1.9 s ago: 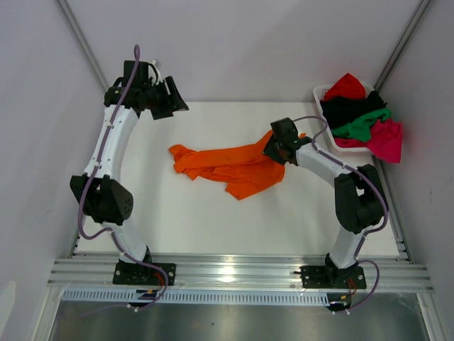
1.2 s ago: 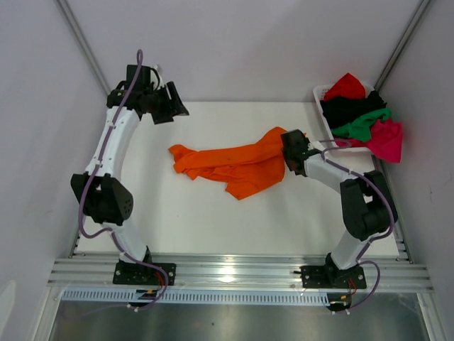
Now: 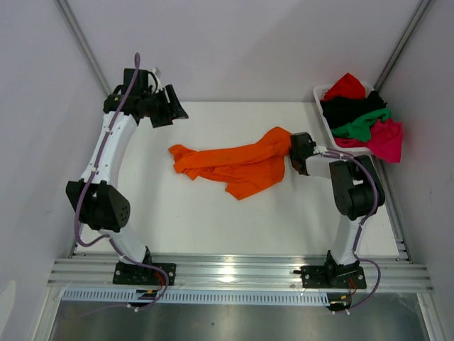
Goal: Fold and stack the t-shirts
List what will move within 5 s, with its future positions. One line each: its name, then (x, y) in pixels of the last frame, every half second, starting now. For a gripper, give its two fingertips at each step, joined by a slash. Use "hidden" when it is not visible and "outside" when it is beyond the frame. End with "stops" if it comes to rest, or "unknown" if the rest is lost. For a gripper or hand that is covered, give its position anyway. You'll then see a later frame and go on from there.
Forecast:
orange t-shirt: (243, 163) (243, 163) (243, 163) (243, 163) (243, 163) (243, 163) (243, 162) (243, 161) (244, 153) (243, 149) (243, 149)
robot's left gripper: (173, 122)/(187, 116) (173, 123)/(187, 118) (176, 129)/(189, 124) (177, 129)/(190, 125) (177, 131)/(190, 126) (178, 136)/(191, 131) (178, 136)/(191, 132) (178, 136)/(191, 132) (178, 136)/(191, 132) (178, 140)/(191, 135) (181, 140)/(194, 136)
robot's right gripper: (295, 150)/(297, 156) (293, 150)/(293, 150) (286, 119)/(286, 119) (280, 104)/(281, 105) (275, 119)/(280, 125) (272, 143)/(276, 151) (271, 137)/(273, 143) (272, 134)/(272, 134) (256, 104)/(256, 104) (247, 108)/(250, 112) (253, 116)/(258, 120)

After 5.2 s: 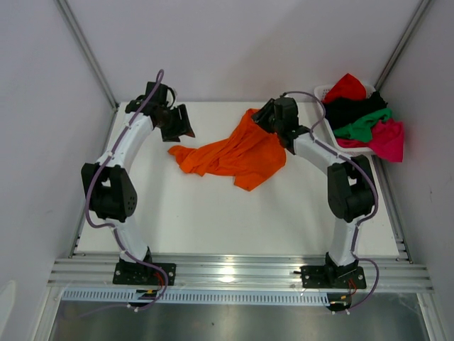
orange t-shirt: (243, 148) (243, 148) (243, 148) (247, 151) (251, 154) (251, 154) (251, 154) (257, 159) (266, 170) stops
robot's left gripper: (181, 140)/(194, 136) (181, 140)/(194, 136) (180, 140)/(193, 136) (180, 135)/(193, 131) (182, 133)/(195, 129) (183, 133)/(196, 128) (180, 131)/(193, 126) (178, 130)/(191, 126) (176, 129)/(189, 125) (208, 161)/(218, 155) (208, 185)/(218, 177)
robot's right gripper: (253, 117)/(258, 121) (255, 149)/(260, 153) (260, 160)/(264, 164) (271, 169)/(275, 173) (286, 176)/(291, 181) (270, 164)/(276, 167) (273, 170)/(278, 174) (277, 179)/(283, 183) (286, 193)/(292, 197) (279, 170)/(284, 174) (279, 167)/(284, 170)

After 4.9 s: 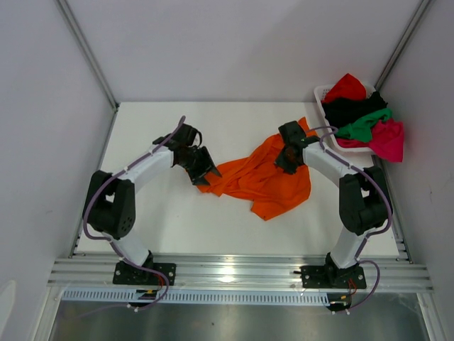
robot's left gripper: (210, 184)/(220, 176) (200, 193)/(210, 185) (212, 190)/(221, 184) (215, 169)/(225, 164) (207, 186)/(217, 181) (205, 211)/(215, 206) (221, 201)/(230, 195) (209, 201)/(214, 198) (209, 200)/(215, 196) (213, 196)/(221, 191) (214, 197)/(221, 193)
robot's right gripper: (279, 167)/(284, 171) (278, 165)/(283, 169) (277, 162)/(283, 166) (274, 155)/(279, 158) (266, 172)/(272, 175) (272, 170)/(278, 173) (271, 170)/(277, 173) (270, 173)/(276, 176) (267, 177)/(273, 179) (264, 180)/(270, 182) (263, 180)/(269, 183)

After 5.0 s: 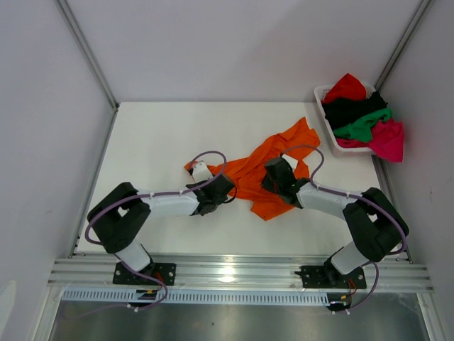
orange t-shirt: (267, 171) (267, 171) (267, 171) (260, 169) (240, 166) (238, 165) (238, 165) (238, 166) (239, 168) stops
robot's left gripper: (214, 197)/(221, 193) (218, 192)/(219, 192) (216, 186)/(216, 186) (202, 159)/(202, 159) (185, 114)/(185, 114) (181, 106)/(181, 106) (167, 117)/(182, 115) (170, 106)/(189, 102) (168, 108)/(188, 105) (165, 108)/(185, 105) (168, 111)/(188, 108)
robot's right gripper: (264, 180)/(269, 183) (262, 181)/(268, 184) (263, 180)/(269, 182) (265, 178)/(271, 180) (267, 179)/(273, 181) (273, 183)/(279, 185) (273, 186)/(279, 188) (268, 187)/(275, 189) (268, 191)/(274, 193) (286, 211)/(292, 214) (288, 213)/(294, 217)

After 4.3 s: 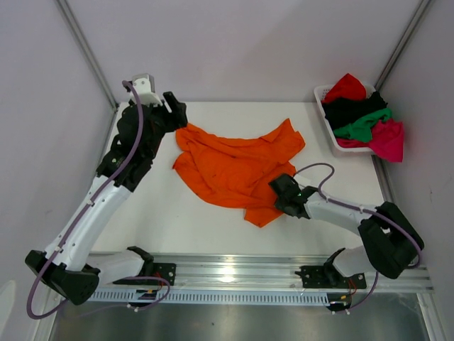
orange t-shirt: (240, 169) (240, 169) (240, 169) (240, 169) (238, 169) (238, 167) (236, 161) stops
robot's left gripper: (165, 107)/(184, 104) (168, 110)/(188, 108) (168, 111)/(187, 108) (168, 112)/(188, 110) (176, 116)/(195, 114) (182, 119)/(201, 118) (196, 129)/(214, 129) (201, 132)/(219, 133) (213, 141)/(230, 143) stops
robot's right gripper: (280, 204)/(286, 207) (289, 213)/(295, 216) (284, 207)/(290, 211) (281, 204)/(281, 204) (273, 189)/(273, 189) (266, 185)/(266, 185) (253, 156)/(253, 156) (250, 161)/(255, 162) (250, 168)/(256, 168) (265, 172)/(271, 174) (272, 195)/(278, 197)

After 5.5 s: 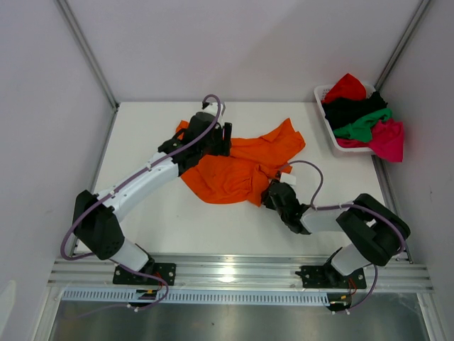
orange t-shirt: (236, 163) (236, 163) (238, 164) (245, 170) (251, 175) (253, 178) (255, 180) (255, 180) (255, 180) (257, 184) (260, 188)
robot's left gripper: (214, 141)/(231, 144) (214, 141)/(230, 144) (215, 142)/(232, 145) (217, 143)/(233, 146) (216, 138)/(233, 141) (211, 138)/(227, 141) (206, 135)/(224, 139) (214, 145)/(230, 147) (215, 149)/(230, 151) (210, 147)/(227, 148) (207, 145)/(224, 146)
robot's right gripper: (262, 193)/(268, 194) (262, 194)/(262, 194) (278, 191)/(278, 191) (289, 209)/(289, 209) (298, 219)/(298, 219) (297, 226)/(297, 226) (296, 218)/(301, 221) (291, 201)/(299, 204) (292, 194)/(299, 197) (286, 191)/(294, 195) (288, 194)/(299, 202)

